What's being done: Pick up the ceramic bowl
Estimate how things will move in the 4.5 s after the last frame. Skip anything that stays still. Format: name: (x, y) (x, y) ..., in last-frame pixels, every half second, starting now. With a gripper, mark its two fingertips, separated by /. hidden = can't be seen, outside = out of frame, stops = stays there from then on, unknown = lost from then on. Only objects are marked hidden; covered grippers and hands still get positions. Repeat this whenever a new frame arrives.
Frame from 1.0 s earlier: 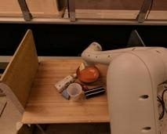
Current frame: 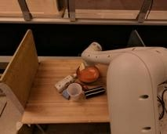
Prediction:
robot's right gripper: (81, 70)/(94, 64) (81, 70)/(94, 64) (81, 70)/(94, 64) (87, 69)/(101, 64) (90, 74)/(104, 71) (89, 75)/(104, 72) (89, 77)/(103, 74) (91, 78)/(98, 76) (95, 75)/(96, 74) (100, 67)/(101, 67)

